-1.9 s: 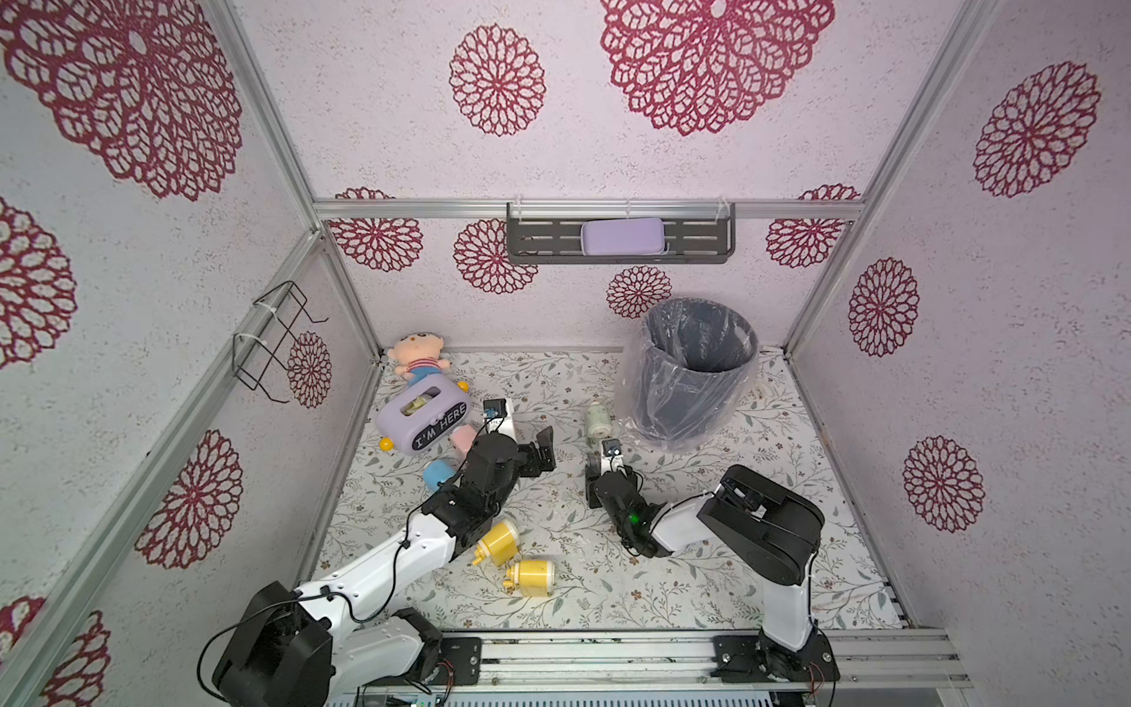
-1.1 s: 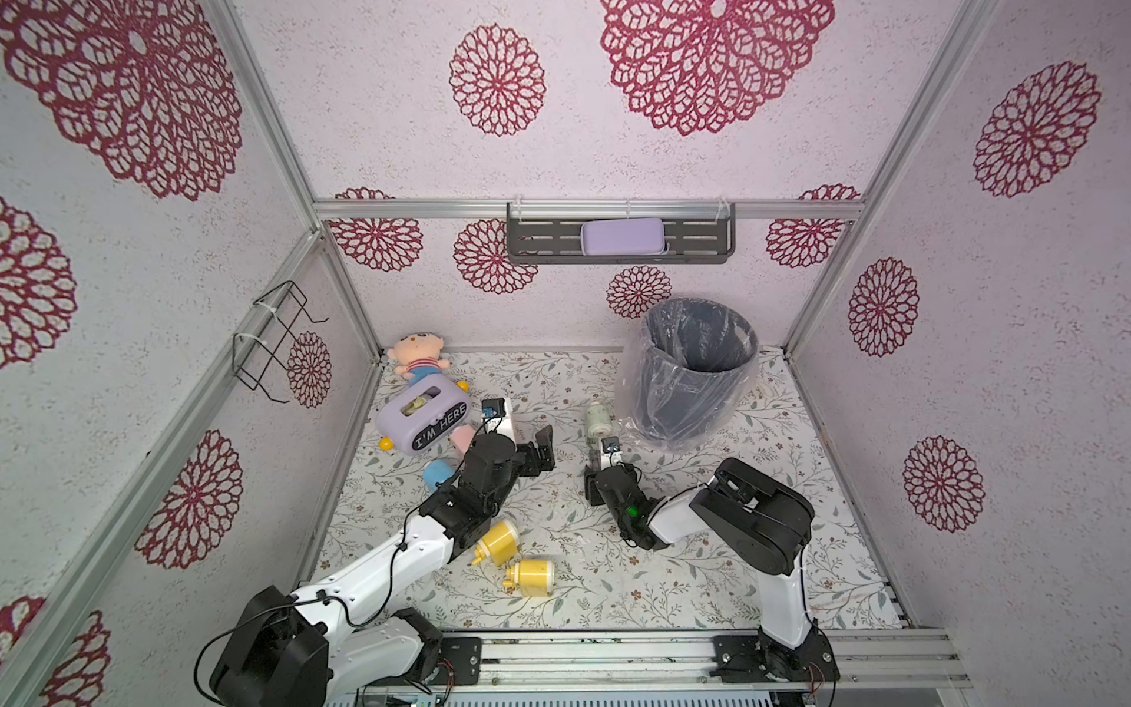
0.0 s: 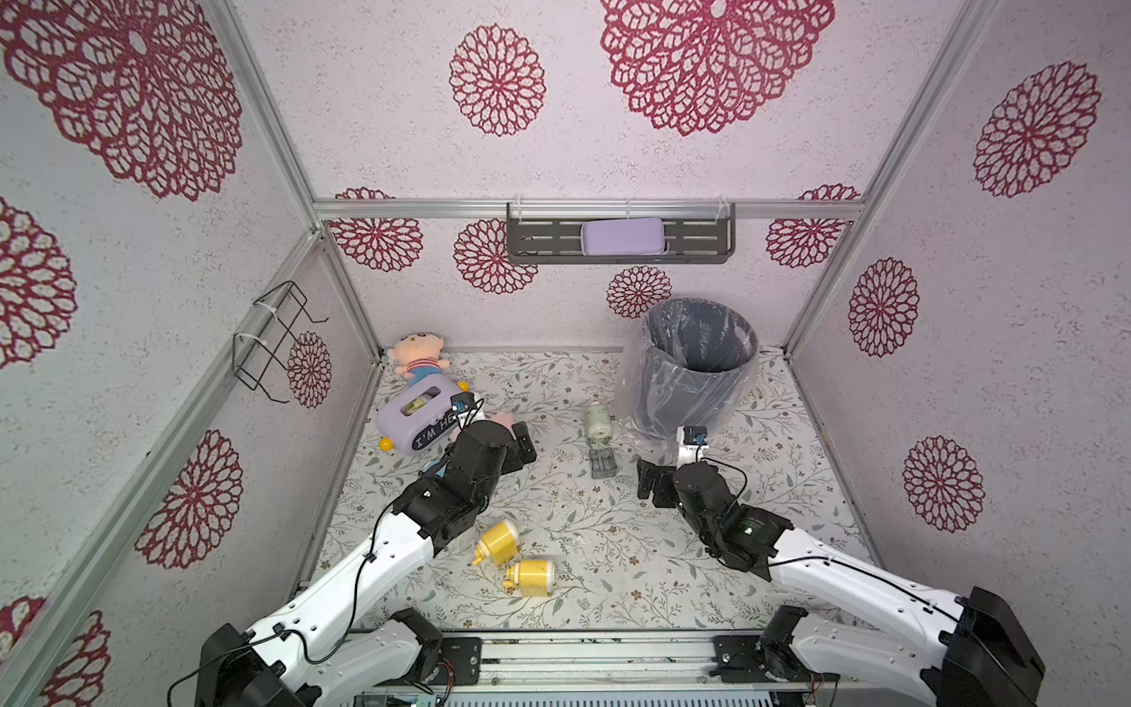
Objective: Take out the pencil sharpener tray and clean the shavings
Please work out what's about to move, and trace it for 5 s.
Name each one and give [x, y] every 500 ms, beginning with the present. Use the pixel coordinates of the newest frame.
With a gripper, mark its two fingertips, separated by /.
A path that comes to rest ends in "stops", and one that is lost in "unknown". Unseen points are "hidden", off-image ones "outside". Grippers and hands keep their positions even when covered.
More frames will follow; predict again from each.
pink pencil sharpener: [505, 435] hidden hidden [505, 435] [505, 435] [504, 435] [518, 430] [540, 434] [545, 447] [542, 459] [540, 461]
clear pink shavings tray: hidden hidden hidden [507, 449] [507, 449] [506, 449] [522, 444] [546, 449] [553, 461] [549, 473] [547, 475]
robot's left gripper: [478, 440]/[523, 425] [475, 437]/[521, 427] [479, 420]/[521, 411] [475, 427]/[515, 417] [484, 432]/[520, 422] [493, 433]/[515, 427] [505, 436]/[527, 426] [535, 437]/[557, 422] [535, 456]/[556, 438] [533, 467]/[554, 449] [532, 469]/[553, 451]
robot's right gripper: [639, 464]/[684, 465] [638, 472]/[681, 471] [645, 475]/[688, 472] [642, 475]/[684, 471] [639, 477]/[680, 472] [637, 483]/[678, 475] [633, 489]/[672, 477] [619, 488]/[658, 473] [581, 498]/[617, 470] [552, 490]/[579, 462] [545, 490]/[565, 468]

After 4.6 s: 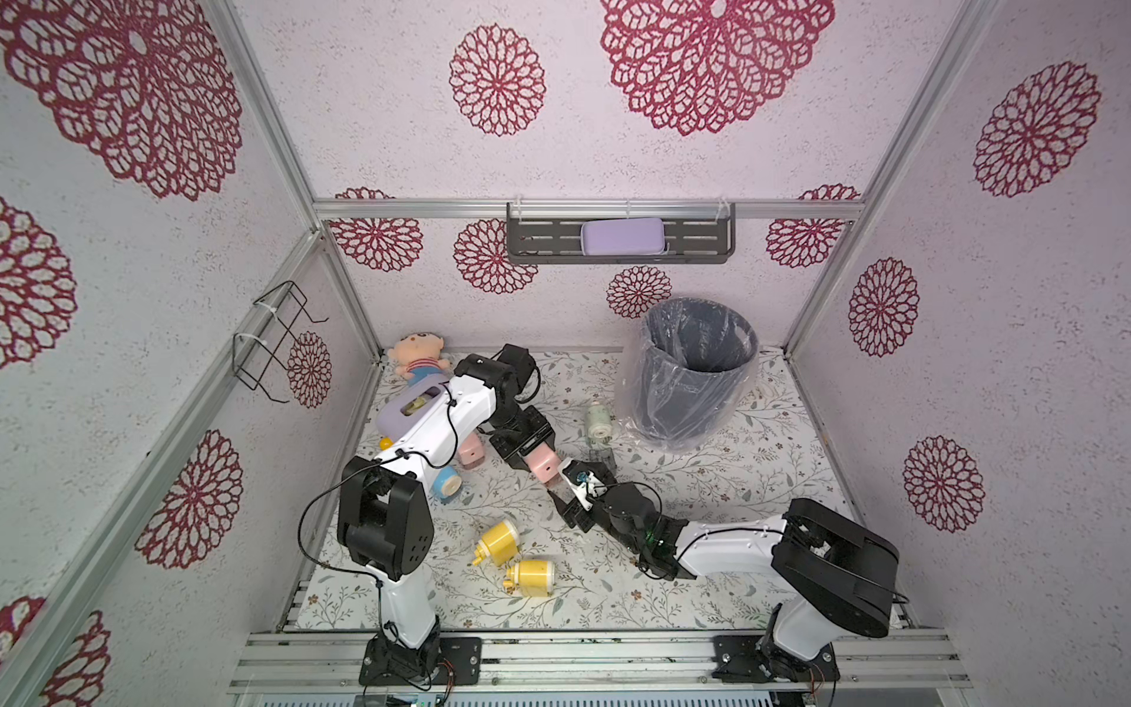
robot's right gripper: [550, 493]/[576, 464] [544, 490]/[564, 468] [541, 488]/[562, 465] [542, 486]/[561, 467] [542, 488]/[560, 469] [547, 492]/[562, 476] [531, 486]/[556, 462] stops

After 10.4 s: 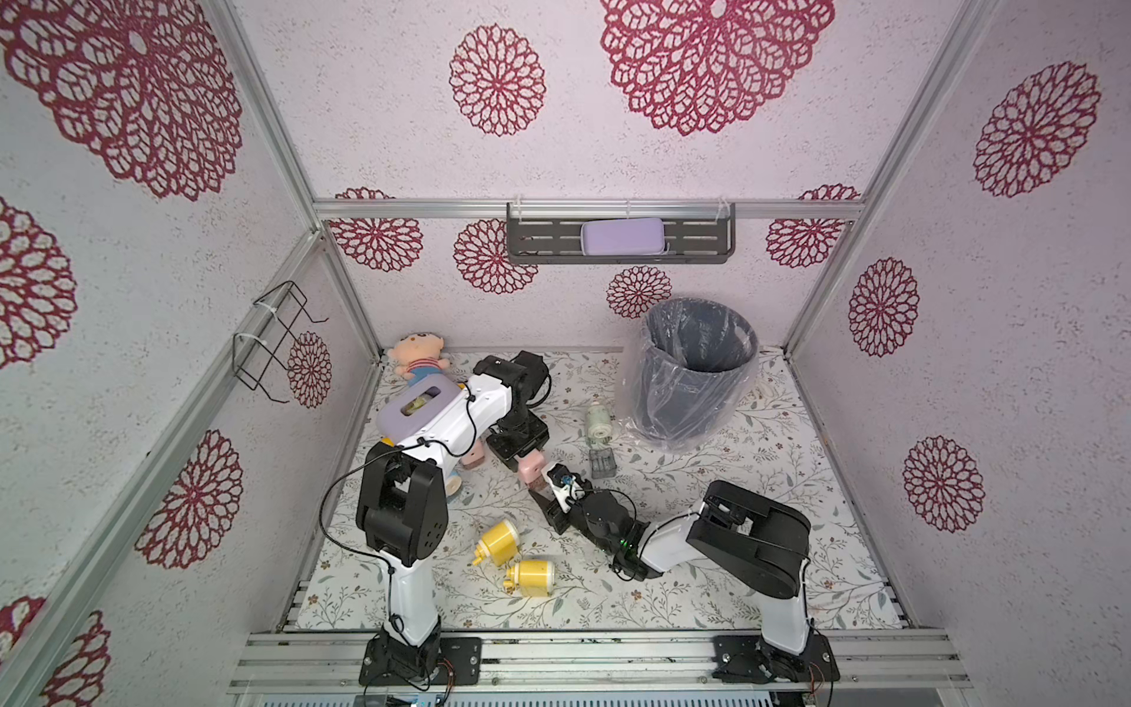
pink pencil sharpener: [532, 465] [529, 461] [534, 447] [545, 432] [553, 429] [559, 430] stops
clear pink shavings tray: [541, 486] [546, 485] [570, 490] [605, 494] [621, 495] [627, 495] [627, 495] [637, 455] [651, 404] [673, 339] [703, 323]
robot's left gripper: [514, 468]/[534, 452] [513, 464]/[532, 448] [518, 448]/[540, 437] [532, 423]/[555, 419] [546, 427]/[568, 423] [551, 426]/[573, 422] [547, 429]/[580, 424] [512, 389]/[558, 381] [496, 443]/[538, 430] stops
robot's right gripper: [532, 490]/[551, 473] [539, 496]/[558, 478] [563, 507]/[583, 490] [601, 512]/[622, 498] [620, 513]/[642, 501] [622, 512]/[644, 500] [621, 514]/[643, 502] [624, 486]/[646, 477] [638, 417]/[663, 412] [669, 341]/[693, 347] [689, 314]/[702, 334]

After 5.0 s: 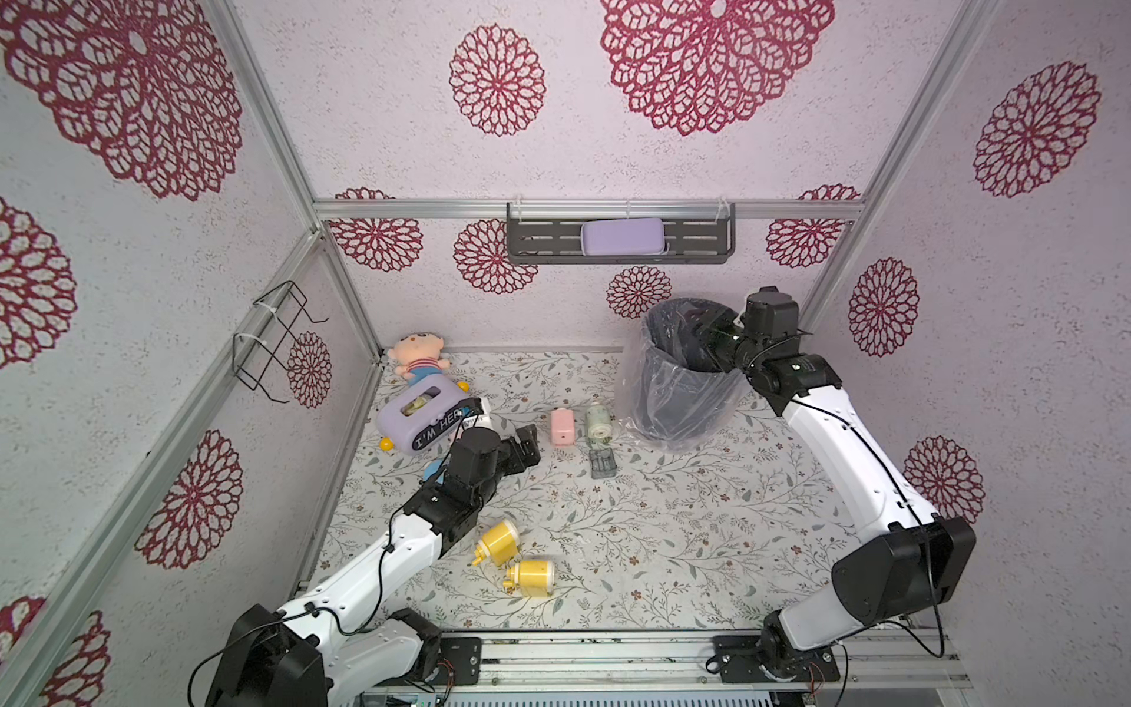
clear pink shavings tray: [703, 323] [695, 313] [692, 322] [689, 331] [691, 334] [695, 327] [695, 328] [692, 333] [691, 334] [658, 336] [619, 365]
robot's left gripper: [493, 438]/[534, 428] [497, 442]/[538, 432] [498, 446]/[539, 437] [499, 446]/[540, 437] [498, 444]/[539, 435] [497, 440]/[540, 433] [499, 441]/[542, 437] [506, 441]/[551, 441] [508, 441]/[553, 442] [507, 436]/[552, 437] [499, 441]/[543, 438]
robot's right gripper: [689, 314]/[702, 334] [698, 298]/[692, 325] [697, 304]/[684, 329] [701, 318]/[687, 342] [703, 324]/[688, 347] [706, 308]/[690, 332] [703, 320]/[688, 343] [701, 324]/[687, 347] [701, 325]/[687, 348] [688, 303]/[682, 328] [616, 373]/[631, 386]

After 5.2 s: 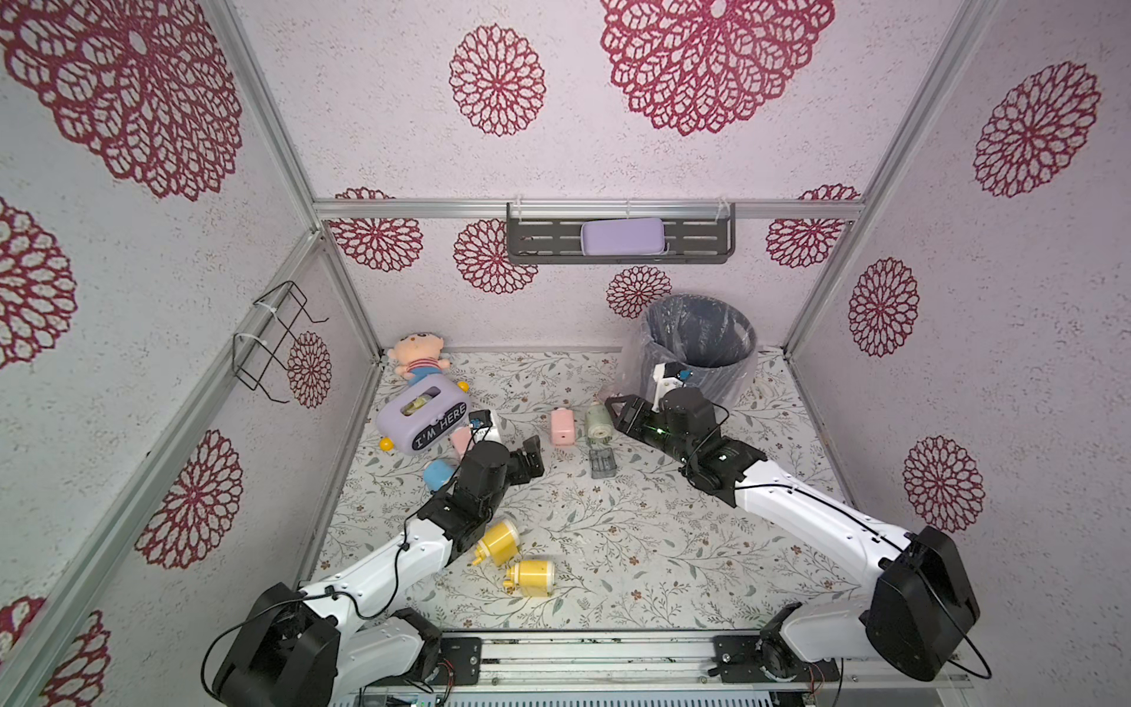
clear pink shavings tray: [606, 392] [562, 447] hidden hidden hidden hidden hidden hidden hidden hidden hidden
robot's left gripper: [494, 446]/[536, 438] [475, 449]/[511, 434] stops
robot's right gripper: [607, 403]/[625, 411] [560, 454]/[583, 453] [555, 467]/[579, 465] [554, 467]/[577, 464] [556, 465]/[579, 463] [555, 472]/[577, 469] [552, 475]/[578, 472] [547, 440]/[580, 438] [553, 462]/[582, 457] [542, 460]/[570, 451] [533, 475]/[560, 464]

